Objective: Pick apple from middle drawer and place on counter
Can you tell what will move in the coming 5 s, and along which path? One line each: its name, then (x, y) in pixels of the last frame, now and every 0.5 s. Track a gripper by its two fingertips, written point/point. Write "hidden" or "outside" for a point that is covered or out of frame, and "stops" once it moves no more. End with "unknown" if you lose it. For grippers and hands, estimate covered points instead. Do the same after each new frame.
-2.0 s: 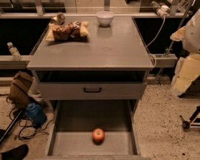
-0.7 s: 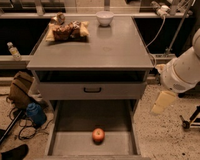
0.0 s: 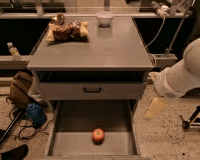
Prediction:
robot gripper: (145, 119)/(149, 74) (127, 133)/(133, 92) (120, 138)/(126, 98) (110, 145)/(115, 106) (102, 153)/(106, 116) (95, 155)/(100, 118) (94, 154)/(98, 118) (89, 152)/(94, 118) (86, 152)/(91, 119) (87, 152)/(91, 120) (88, 152)/(92, 120)

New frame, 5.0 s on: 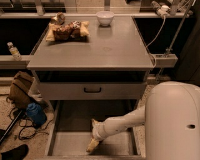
red apple: (98, 135) (98, 135) (98, 135) (98, 135) (98, 136) (98, 134) (100, 131) (100, 128) (96, 121) (90, 112) (89, 102)
robot gripper: (88, 152)/(92, 120) (89, 152)/(93, 120) (90, 153)/(94, 121) (91, 150)/(94, 123) (91, 146)/(94, 126) (92, 143)/(94, 127) (93, 140)/(95, 123) (92, 137)/(95, 120) (88, 132)/(90, 113) (82, 124)/(83, 103) (80, 114)/(80, 91)

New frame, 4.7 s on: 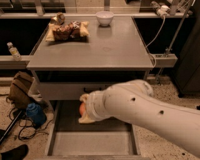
red apple: (88, 109) (89, 98) (89, 86) (93, 68) (100, 50) (104, 41) (100, 41) (96, 45) (96, 49) stops
robot gripper: (80, 122)/(81, 99) (80, 110)/(80, 87) (80, 99)/(80, 74) (84, 82)/(83, 56) (93, 62)/(90, 38) (97, 52)/(94, 30) (95, 52)/(91, 32) (92, 54)/(88, 38) (92, 57)/(88, 42) stops

